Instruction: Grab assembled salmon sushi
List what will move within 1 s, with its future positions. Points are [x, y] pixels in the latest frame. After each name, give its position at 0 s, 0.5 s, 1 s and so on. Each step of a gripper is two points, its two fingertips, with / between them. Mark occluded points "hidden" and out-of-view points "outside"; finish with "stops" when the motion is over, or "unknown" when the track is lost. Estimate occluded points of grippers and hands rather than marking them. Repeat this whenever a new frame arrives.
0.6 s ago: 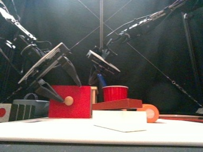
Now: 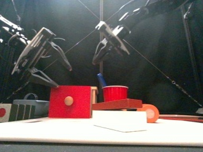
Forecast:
left gripper: [71, 70]/[58, 87] [65, 57]/[58, 76] [64, 57]/[58, 75]
right gripper: [93, 63]/[95, 64] [115, 50]/[120, 57] [108, 77]/[129, 92]

